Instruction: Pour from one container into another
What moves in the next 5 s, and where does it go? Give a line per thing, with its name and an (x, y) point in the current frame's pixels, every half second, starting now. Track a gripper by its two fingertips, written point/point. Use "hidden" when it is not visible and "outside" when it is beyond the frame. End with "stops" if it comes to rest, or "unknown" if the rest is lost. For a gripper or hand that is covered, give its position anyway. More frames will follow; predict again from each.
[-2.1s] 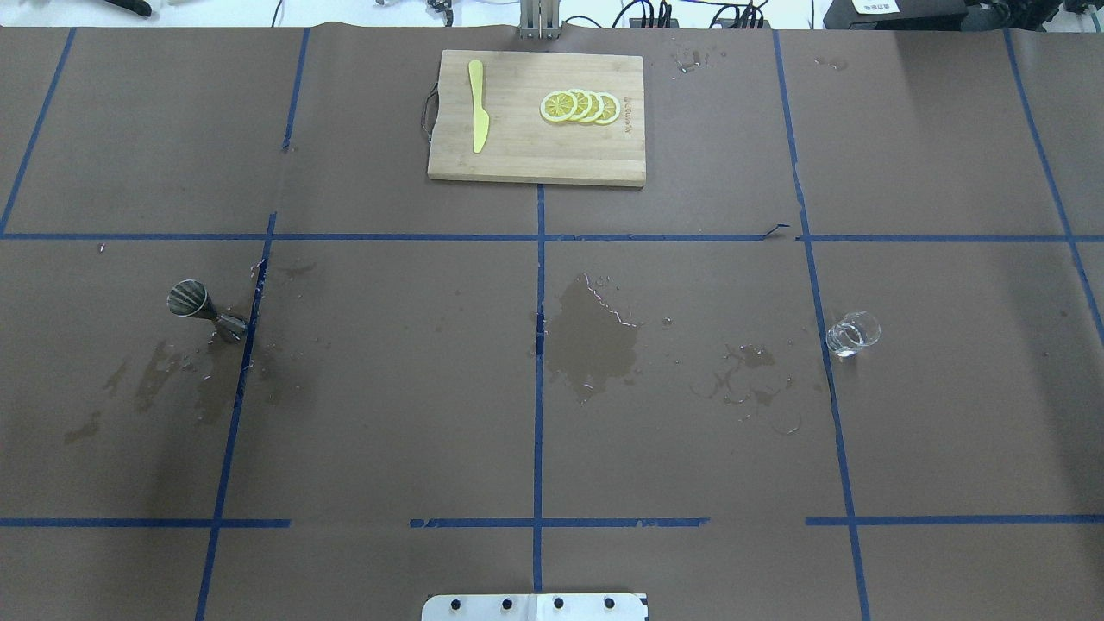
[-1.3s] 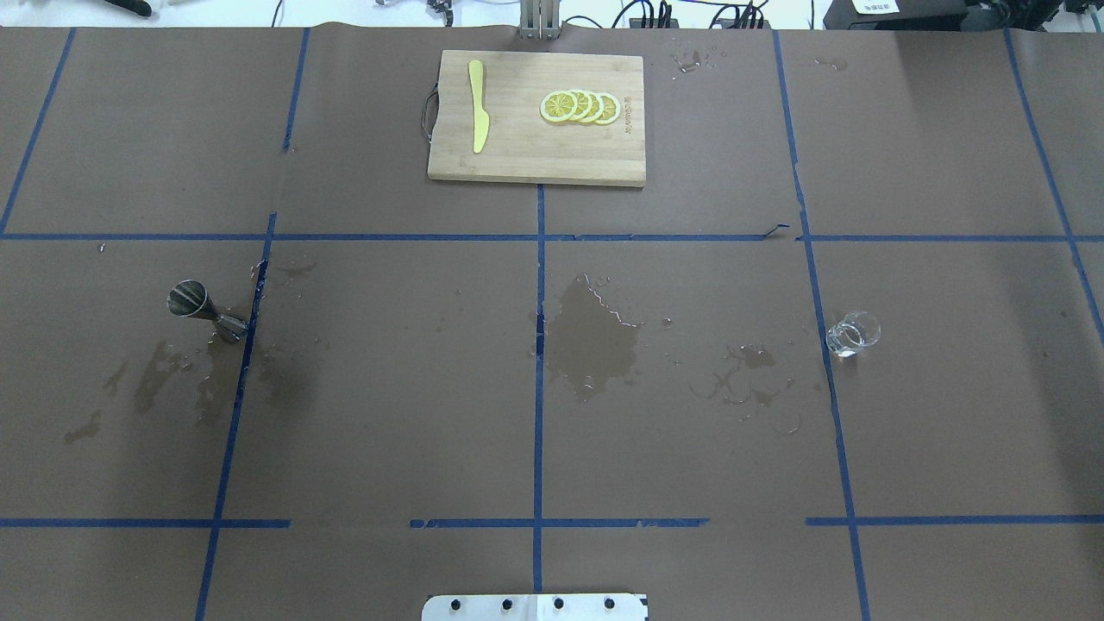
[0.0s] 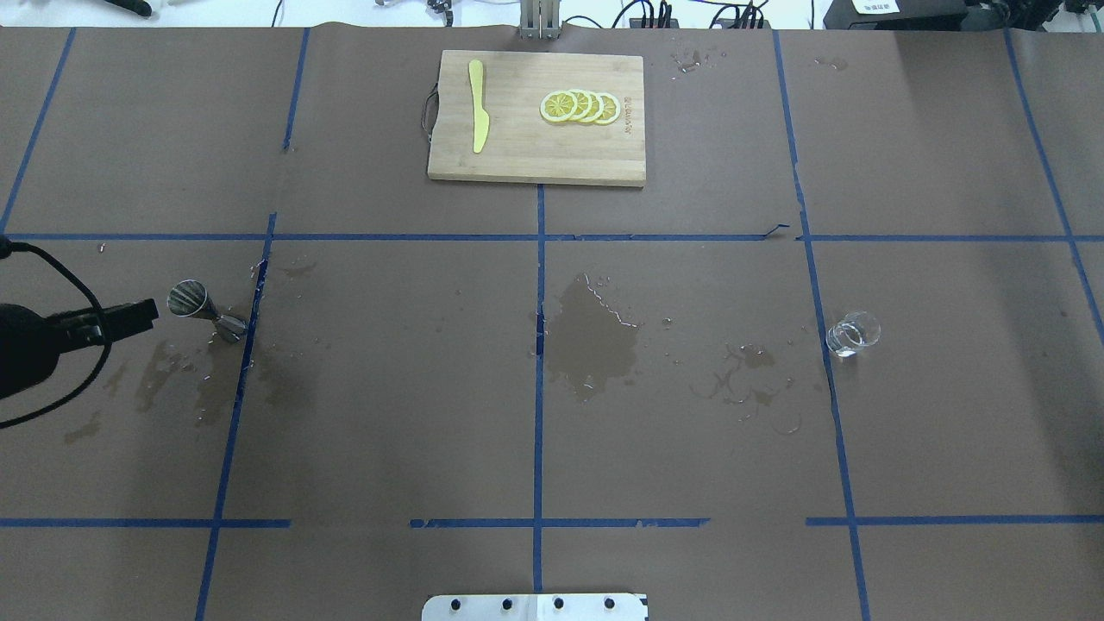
metal jigger: (207, 310) (207, 310) (207, 310) (207, 310) (207, 310) (207, 310) (207, 310) (207, 310) (206, 286) (218, 246) (278, 216)
robot's left gripper: (71, 311)/(148, 301) (123, 372)/(196, 356) (172, 353)/(240, 338) (182, 334)/(249, 321) (191, 323)/(252, 312) (189, 311)/(241, 301) (192, 309)/(235, 300) (203, 306)/(230, 301) (215, 292)/(230, 289) (220, 249)/(236, 246) (279, 209)/(295, 209)
robot's right gripper: outside outside outside outside outside outside outside outside outside outside (1089, 203)/outside

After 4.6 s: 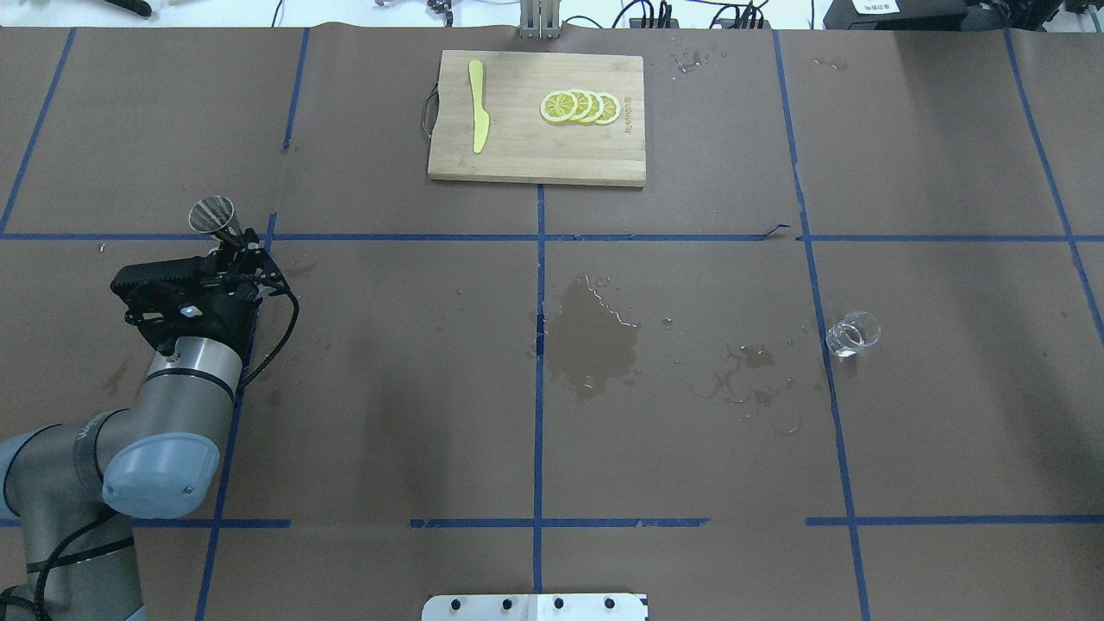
metal jigger: (228, 233) (294, 211) (361, 190) (403, 199) (419, 203) stops
robot's left gripper: (233, 237)/(249, 235) (295, 199)/(311, 200) (364, 197)/(379, 202) (409, 208)/(423, 214) (425, 212)/(439, 218) stops
robot's right gripper: outside (1062, 206)/outside (970, 222)/(1042, 224) (896, 250)/(969, 254) (878, 282)/(949, 280) (844, 302)/(911, 295) (835, 324)/(900, 314) (826, 331)/(890, 322) (818, 332)/(880, 322) stops

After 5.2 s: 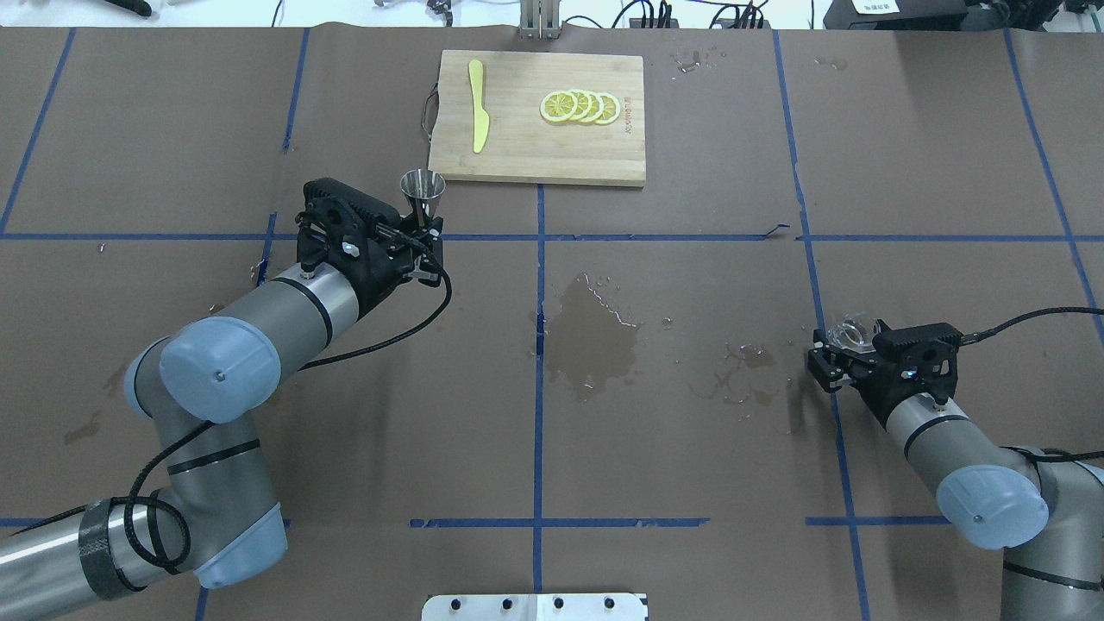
metal jigger: (426, 205) (426, 204) (429, 202) (453, 205) (497, 223) (526, 250) (545, 273) (566, 277) (581, 275) (590, 272) (593, 271)
small clear glass cup: (852, 335) (851, 335) (845, 330) (836, 312) (770, 272) (718, 238) (697, 221) hidden hidden hidden hidden
robot's left gripper: (427, 214)/(442, 221) (426, 212)/(441, 219) (429, 211)/(443, 218) (449, 211)/(463, 218) (497, 226)/(510, 236) (531, 259)/(543, 270) (544, 282)/(555, 293) (567, 285)/(578, 296) (582, 281)/(593, 292) (590, 279)/(601, 290) (593, 278)/(604, 289)
robot's right gripper: (816, 331)/(873, 322) (823, 327)/(860, 321) (817, 324)/(849, 319) (804, 308)/(837, 297) (747, 271)/(778, 252) (671, 237)/(701, 211) (669, 210)/(698, 179) (659, 207)/(685, 172) (646, 217)/(671, 182) (638, 222)/(662, 186) (636, 235)/(658, 198)

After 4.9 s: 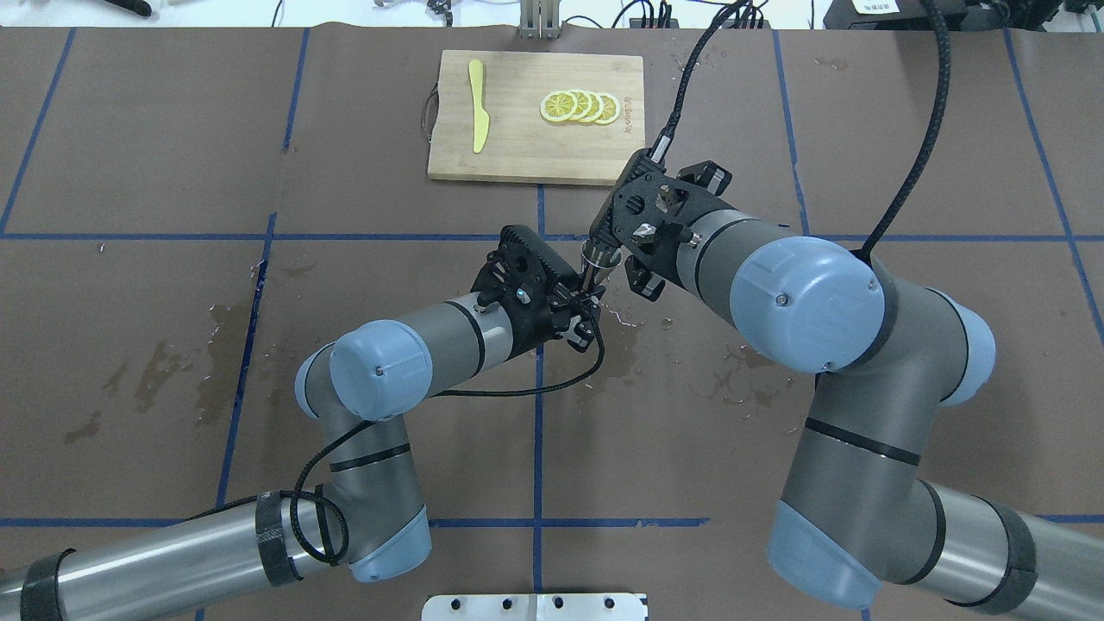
robot's right gripper: (638, 232)/(660, 195) (633, 239)/(653, 202) (632, 235)/(650, 197) (628, 228)/(645, 189) (628, 227)/(641, 187) (630, 225)/(641, 185) (629, 218)/(638, 177) (630, 207)/(637, 165) (633, 201)/(638, 158) stops

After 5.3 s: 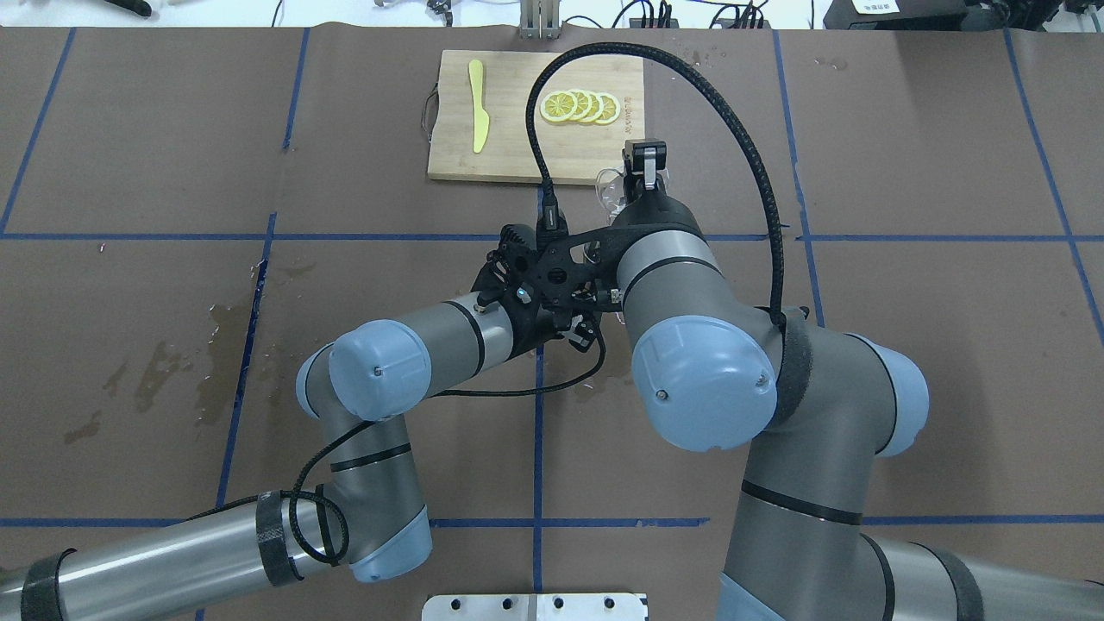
metal jigger: hidden hidden hidden hidden (562, 268) (489, 226) (397, 198) (263, 202) (150, 223) (131, 249) (162, 278)
small clear glass cup: (623, 188) (622, 189) (619, 192) (621, 195) hidden (719, 195) (767, 194) (823, 205) (857, 218) (878, 226) (893, 232)
robot's left gripper: (596, 278)/(607, 288) (595, 277)/(607, 288) (594, 276)/(605, 287) (593, 275)/(604, 286) (571, 273)/(582, 284) (510, 234)/(522, 242) (411, 194)/(425, 199) (271, 198)/(286, 201) (150, 218)/(166, 218) (129, 248)/(144, 247) (162, 281)/(178, 281)
robot's right gripper: (631, 196)/(632, 154) (625, 203)/(627, 161) (626, 201)/(633, 158) (624, 206)/(640, 165) (638, 184)/(665, 145) (679, 191)/(715, 165) (747, 200)/(786, 186) (791, 210)/(830, 210) (830, 224)/(869, 227) (852, 229)/(891, 232) (870, 236)/(908, 238)

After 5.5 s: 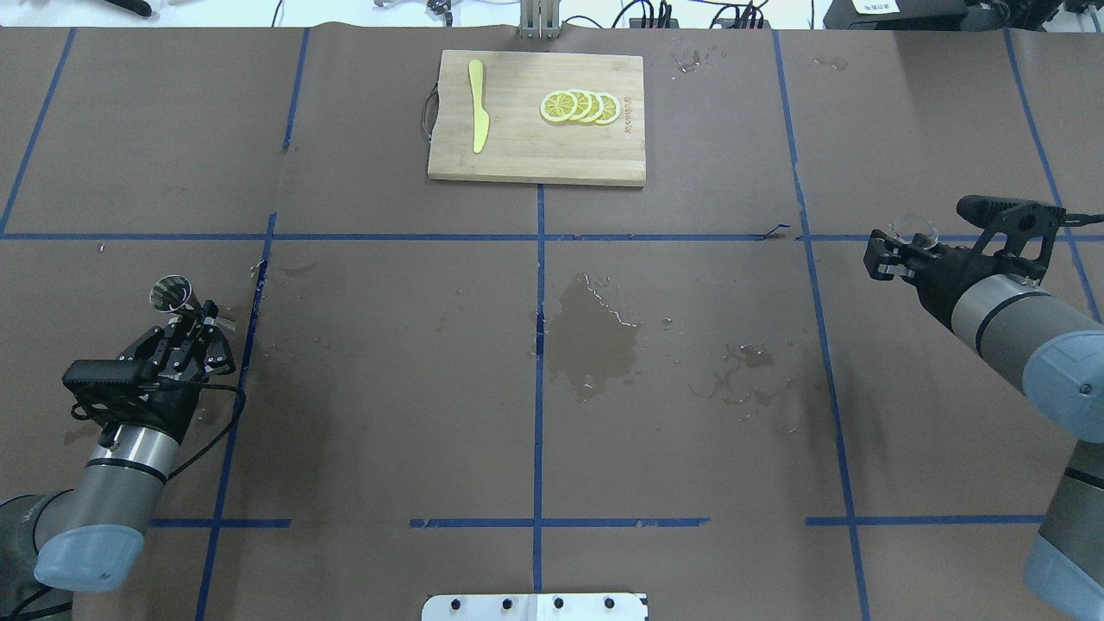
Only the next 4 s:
metal jigger: (191, 305) (201, 313) (209, 323) stops
small clear glass cup: (907, 238) (906, 243) (902, 249) (896, 255) (888, 263) (877, 275) (859, 309) (848, 337) (844, 344)
robot's left gripper: (197, 301)/(212, 301) (209, 309)/(224, 309) (196, 312)/(238, 313) (197, 325)/(261, 332) (175, 352)/(239, 367) (162, 371)/(223, 391) (131, 366)/(189, 391) (101, 341)/(161, 371) (95, 341)/(153, 372)
robot's right gripper: (874, 236)/(910, 239) (872, 240)/(909, 243) (869, 242)/(906, 245) (864, 249)/(901, 250) (857, 252)/(894, 253) (850, 262)/(887, 262) (834, 297)/(869, 297) (820, 327)/(855, 325) (823, 331)/(859, 329)

